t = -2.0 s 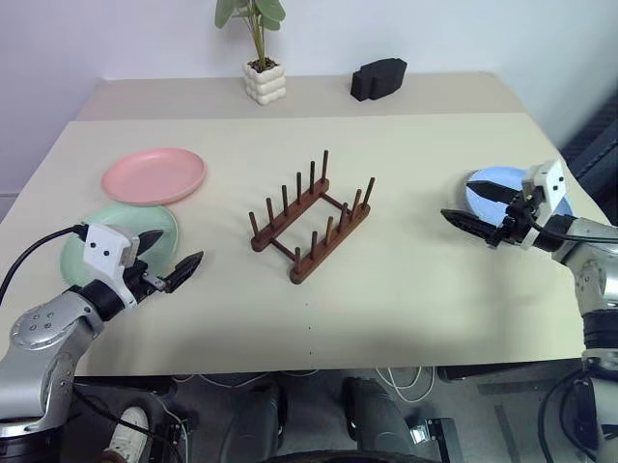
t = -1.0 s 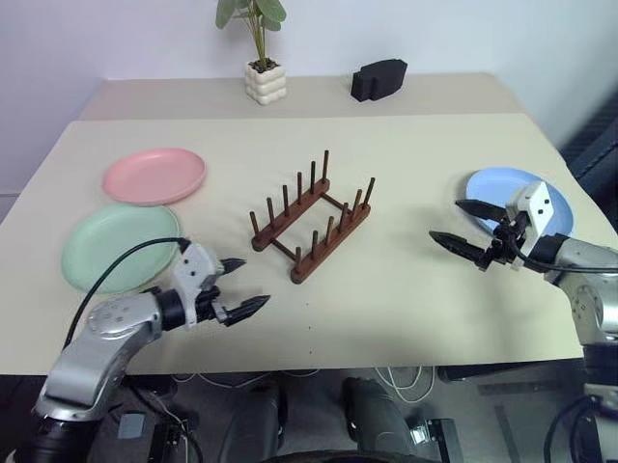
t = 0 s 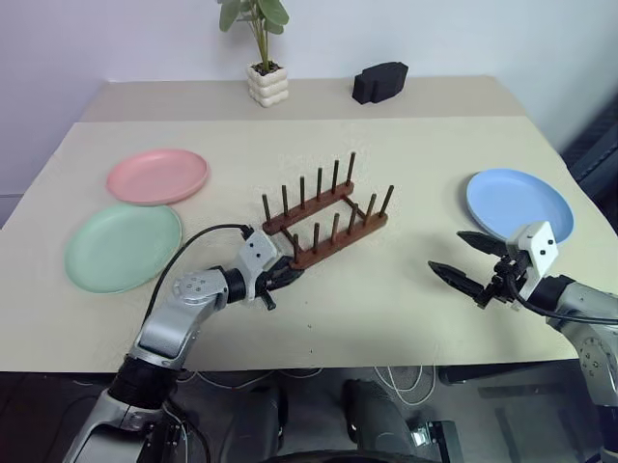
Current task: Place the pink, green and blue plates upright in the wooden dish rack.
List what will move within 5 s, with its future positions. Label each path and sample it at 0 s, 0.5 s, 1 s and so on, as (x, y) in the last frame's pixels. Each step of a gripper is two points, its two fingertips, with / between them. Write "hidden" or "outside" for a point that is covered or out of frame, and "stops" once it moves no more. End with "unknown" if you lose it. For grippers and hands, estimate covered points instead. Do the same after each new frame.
wooden dish rack: (326, 217) (346, 223) (361, 231) (362, 235) (362, 235) (362, 235) (362, 235) (365, 228) (363, 212) (363, 208) (364, 206)
left gripper: (295, 258)/(304, 269) (301, 257)/(309, 271) (308, 255)/(314, 279) (287, 262)/(293, 295) (233, 280)/(242, 307) (254, 282)/(259, 292) (297, 287)/(301, 292) (315, 263)/(317, 267) (311, 244)/(314, 248) (294, 237)/(299, 243) (267, 232)/(276, 242)
right gripper: (428, 261)/(457, 232) (423, 257)/(452, 228) (420, 253)/(449, 223) (422, 256)/(452, 227) (431, 270)/(459, 239) (421, 282)/(433, 266) (406, 289)/(409, 283) (398, 274)/(400, 271) (398, 253)/(401, 249) (402, 251)/(404, 247) (408, 254)/(410, 250)

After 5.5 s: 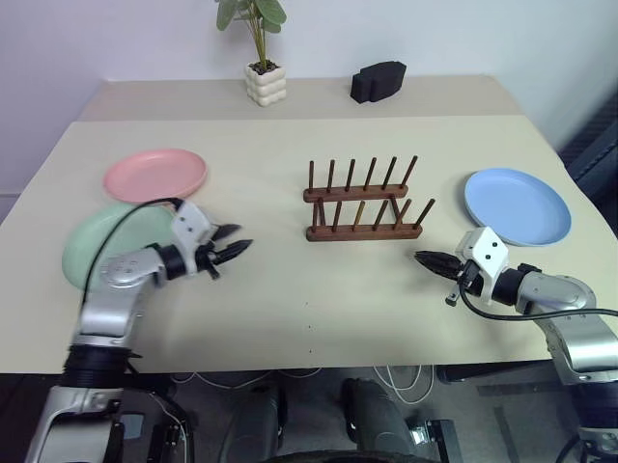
pink plate: (155, 176) (155, 176) (155, 176) (155, 176) (184, 155) (232, 123) (281, 90) (313, 88) (323, 95) (374, 92) (432, 105)
left gripper: (240, 227)/(253, 240) (106, 160)/(150, 157) (95, 193)/(122, 173) (104, 195)/(130, 178) (138, 163)/(147, 155) (175, 121)/(183, 115) (213, 80)/(220, 75) (241, 73)/(248, 69) (252, 79)/(259, 76) (196, 72)/(244, 58) (234, 144)/(273, 168)
right gripper: (414, 257)/(416, 253) (403, 257)/(405, 253) (403, 262)/(405, 258) (391, 265)/(393, 260) (370, 247)/(372, 234) (339, 223)/(343, 196) (307, 200)/(315, 158) (300, 181)/(304, 150) (307, 171)/(304, 161) (351, 152)/(353, 143) (421, 132)/(437, 124)

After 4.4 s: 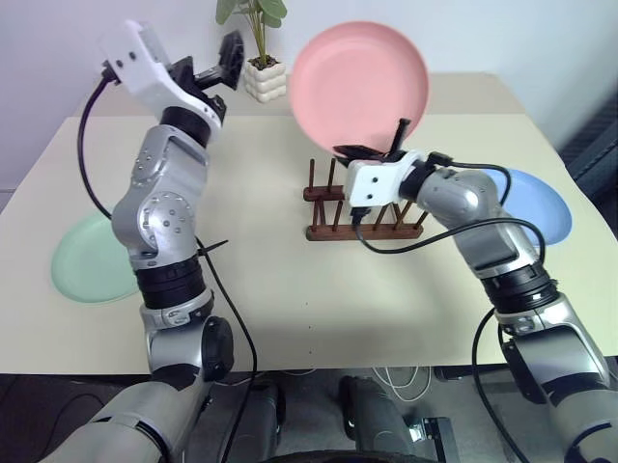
pink plate: (359, 90) (432, 103) (435, 110) (437, 117) (433, 136) (430, 154) (428, 168) stops
green plate: (113, 253) (113, 253) (113, 253) (113, 253) (113, 253) (113, 253) (113, 253) (113, 253) (113, 253) (117, 248) (156, 201)
left gripper: (187, 56)/(238, 32) (230, 138)/(270, 160) (252, 171)/(284, 201) (273, 204)/(298, 241) (274, 204)/(299, 241) (275, 205)/(300, 242) (276, 205)/(301, 242) (181, 171)/(219, 193) (36, 213)/(79, 210) (42, 244)/(63, 240) (94, 201)/(102, 198)
right gripper: (334, 156)/(333, 147) (418, 135)/(435, 126) (433, 119)/(445, 115) (447, 103)/(455, 103) (460, 107)/(469, 107) (476, 105)/(487, 107) (515, 108)/(538, 108) (499, 156)/(530, 122) (378, 239)/(390, 183) (347, 262)/(353, 204) (332, 247)/(341, 190)

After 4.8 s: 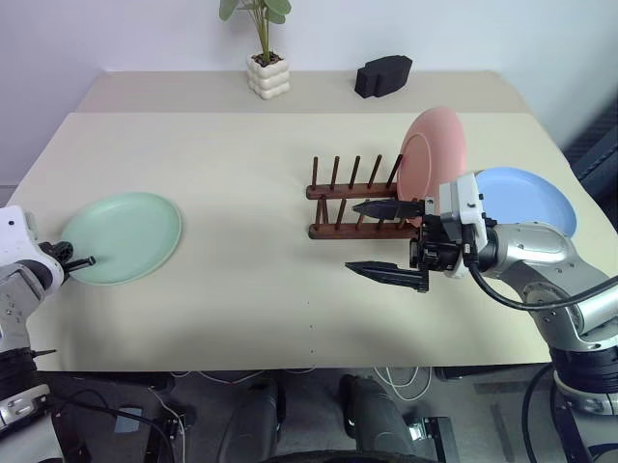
green plate: (121, 238) (208, 144) (271, 90) (296, 95) (301, 94) (333, 66) (371, 67) (379, 104) (380, 128) (379, 146) (379, 164)
left gripper: (63, 247)/(71, 244) (142, 131)/(150, 128) (200, 60)/(208, 58) (227, 56)/(236, 56) (184, 35)/(222, 35) (157, 59)/(214, 73) (212, 162)/(251, 194) (253, 206)/(282, 243) stops
right gripper: (345, 264)/(351, 207) (313, 221)/(326, 163) (294, 193)/(307, 144) (294, 188)/(296, 160) (299, 177)/(296, 164) (319, 131)/(326, 121) (362, 101)/(373, 97) (380, 117)/(388, 117) (383, 120)/(393, 121) (386, 115)/(399, 116) (389, 109)/(404, 111)

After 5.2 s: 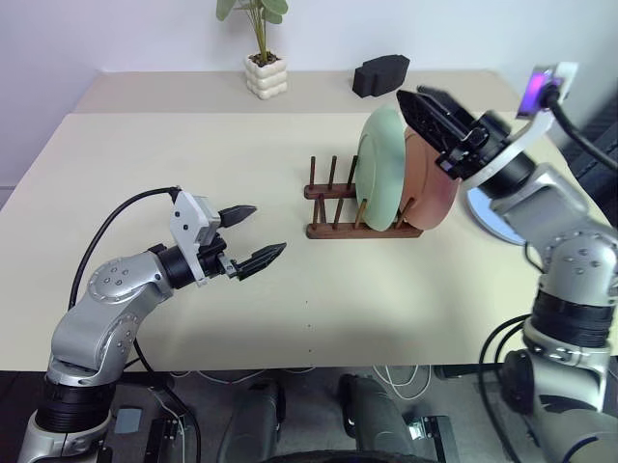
blue plate: (519, 206) (519, 206) (525, 174) (543, 94) (560, 14) (356, 43) (318, 109) (326, 128) (331, 137) (329, 163) (332, 169)
left gripper: (257, 207)/(287, 243) (264, 207)/(292, 244) (267, 206)/(294, 243) (266, 207)/(294, 244) (266, 208)/(294, 245) (251, 208)/(280, 242) (246, 208)/(276, 242) stops
right gripper: (397, 91)/(418, 87) (471, 193)/(498, 172) (497, 206)/(522, 181) (500, 118)/(518, 102) (502, 31)/(515, 22) (341, 45)/(351, 43) (313, 103)/(321, 103) (322, 112)/(331, 112) (326, 113)/(334, 113) (317, 111)/(327, 111) (360, 102)/(390, 82)

